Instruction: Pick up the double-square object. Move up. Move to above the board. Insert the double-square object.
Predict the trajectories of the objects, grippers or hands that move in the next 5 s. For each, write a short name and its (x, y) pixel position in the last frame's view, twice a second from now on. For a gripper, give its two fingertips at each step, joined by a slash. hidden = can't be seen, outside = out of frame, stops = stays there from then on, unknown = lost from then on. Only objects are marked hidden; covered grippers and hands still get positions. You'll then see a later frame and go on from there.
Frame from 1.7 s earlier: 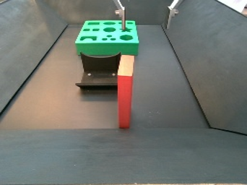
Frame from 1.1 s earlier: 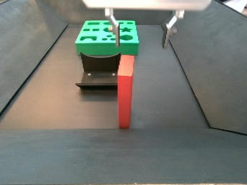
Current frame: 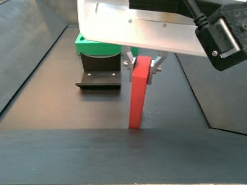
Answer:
red double-square peg: (139, 91) (140, 87) (141, 83) (144, 69) (157, 46) (169, 23) (162, 8) (152, 5) (146, 2) hidden hidden
gripper: (131, 79)/(150, 82) (133, 80)/(152, 83) (131, 77)/(150, 80) (136, 55)/(159, 58) (158, 19)/(186, 22) outside outside outside outside outside outside

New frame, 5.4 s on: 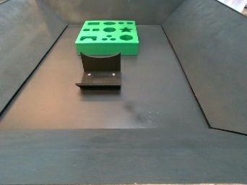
red double-square peg: hidden (117, 1) (105, 2) (101, 1) (96, 2) (90, 3) (86, 4) (88, 5) (89, 7) (91, 8) (93, 9)
gripper: outside outside outside outside outside outside outside outside outside outside/(92, 2) (92, 1)/(91, 3)

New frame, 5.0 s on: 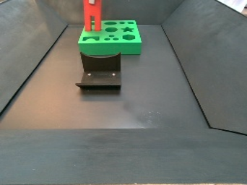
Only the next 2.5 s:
red double-square peg: (93, 9) (93, 11) (96, 13) (96, 15) (95, 17) (94, 19)
gripper: (92, 1)/(91, 3) (91, 4)/(89, 5) (97, 5)/(96, 7) (96, 5)/(94, 7) (95, 6)/(93, 8) (94, 9)/(91, 11)

